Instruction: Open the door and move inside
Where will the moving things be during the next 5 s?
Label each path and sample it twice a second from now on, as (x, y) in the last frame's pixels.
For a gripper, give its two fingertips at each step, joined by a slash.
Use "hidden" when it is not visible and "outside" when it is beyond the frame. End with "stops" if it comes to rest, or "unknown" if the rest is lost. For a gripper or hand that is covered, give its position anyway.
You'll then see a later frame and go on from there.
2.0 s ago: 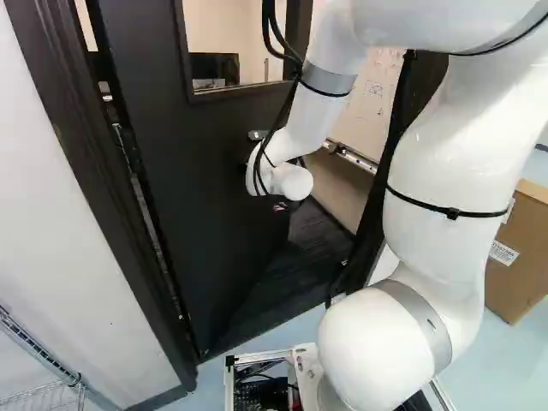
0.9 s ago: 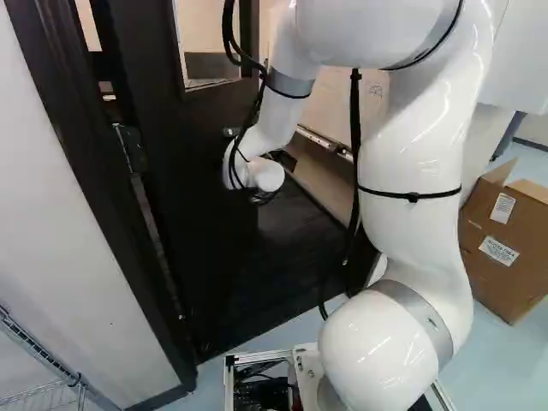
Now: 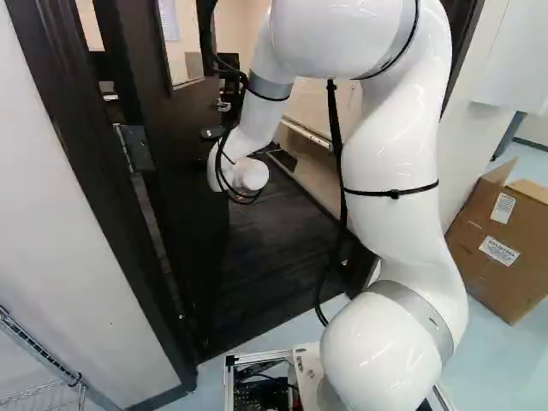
dark door with window and lever handle: (175, 141) (168, 141) (159, 141) (154, 141) (149, 141) stops
robot's right gripper: (199, 161)/(230, 155) (188, 161)/(220, 153) (178, 162)/(210, 152) (172, 163)/(203, 151) (180, 162)/(212, 151) (194, 161)/(225, 151) (199, 161)/(230, 152) (211, 161)/(243, 152) (232, 163)/(264, 156) (258, 170)/(292, 166) (274, 179)/(310, 176)

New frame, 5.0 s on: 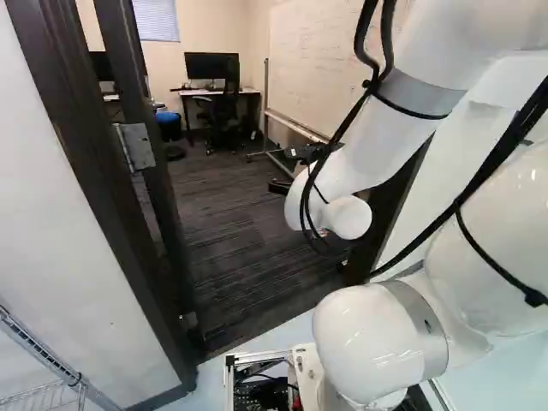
dark door with window and lever handle: (146, 141) (146, 141) (149, 141) (153, 142) (150, 147) (139, 157) (122, 167) (119, 179) (119, 190) (113, 202) (99, 213)
robot's right gripper: (274, 179)/(310, 176) (282, 185)/(319, 183) stops

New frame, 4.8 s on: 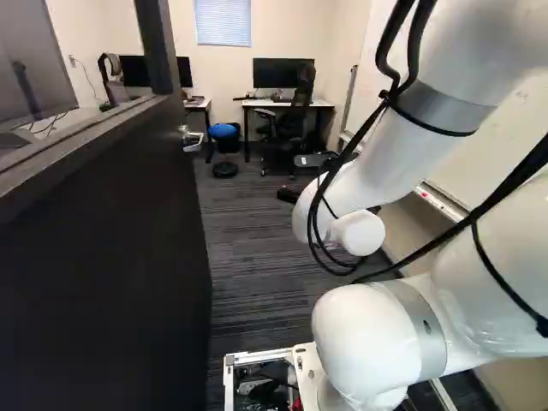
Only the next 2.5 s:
dark door with window and lever handle: (104, 210) (91, 219) (78, 230) (63, 266) (49, 315) (43, 342)

